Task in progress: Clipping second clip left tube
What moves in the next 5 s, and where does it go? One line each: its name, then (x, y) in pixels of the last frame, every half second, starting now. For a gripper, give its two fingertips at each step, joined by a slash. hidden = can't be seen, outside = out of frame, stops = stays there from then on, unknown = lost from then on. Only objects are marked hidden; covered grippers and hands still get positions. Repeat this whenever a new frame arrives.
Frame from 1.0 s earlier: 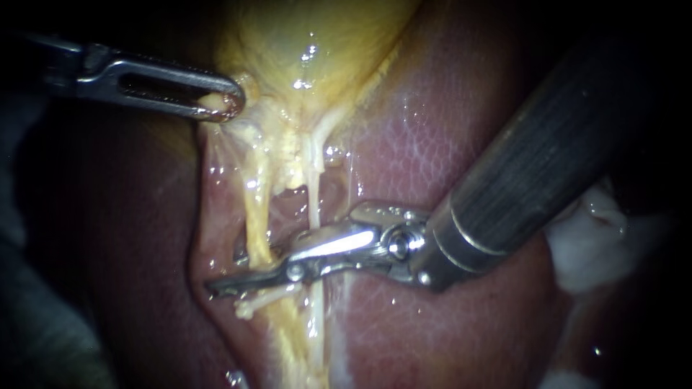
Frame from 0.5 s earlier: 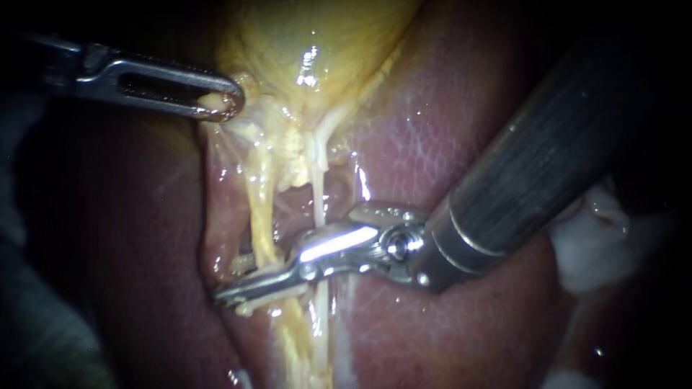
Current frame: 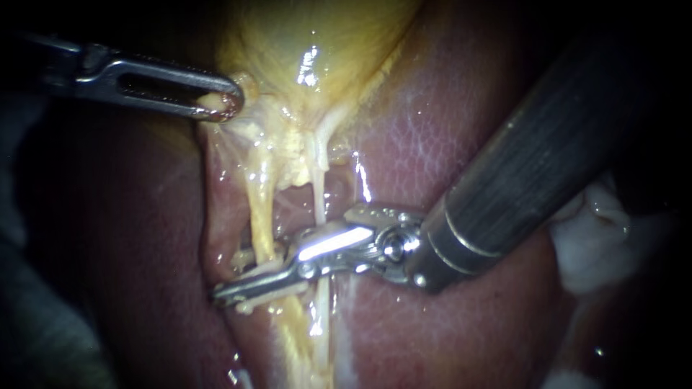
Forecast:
white surgical clip: (259, 277) (267, 273) (282, 267) (298, 260) (307, 257) (316, 254) (333, 240) (348, 233) (368, 222) (368, 224) (355, 238)
yellow tissue tube: (264, 253) (272, 251) (275, 252) stops
right gripper: (211, 295)/(232, 263) (225, 295)/(242, 259) (241, 293)/(260, 251) (256, 290)/(277, 243) (268, 290)/(288, 241) (275, 288)/(290, 240) (294, 276)/(298, 230) (313, 272)/(312, 219) (333, 263)/(329, 199) (333, 266)/(329, 198) (318, 279)/(315, 218)

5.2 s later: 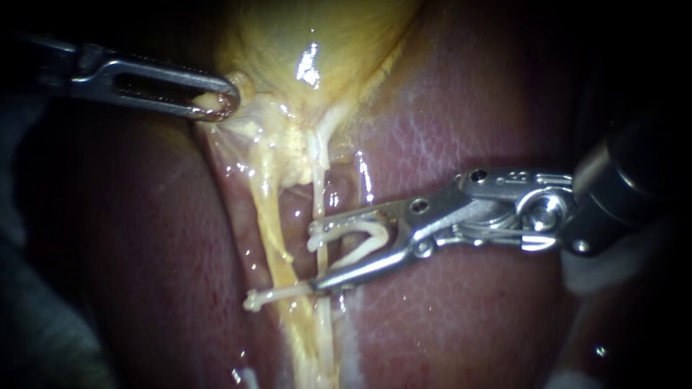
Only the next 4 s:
white surgical clip: (349, 244) (342, 253) (332, 254) (316, 259) (290, 269) (263, 276) (261, 279) (260, 283) (259, 285)
right gripper: (310, 284)/(309, 228) (303, 287)/(307, 239) (296, 283)/(299, 243) (283, 285)/(282, 249) (260, 295)/(253, 260) (231, 301)/(227, 269) (228, 298)/(224, 274) (224, 296)/(222, 280) (222, 294)/(221, 284)

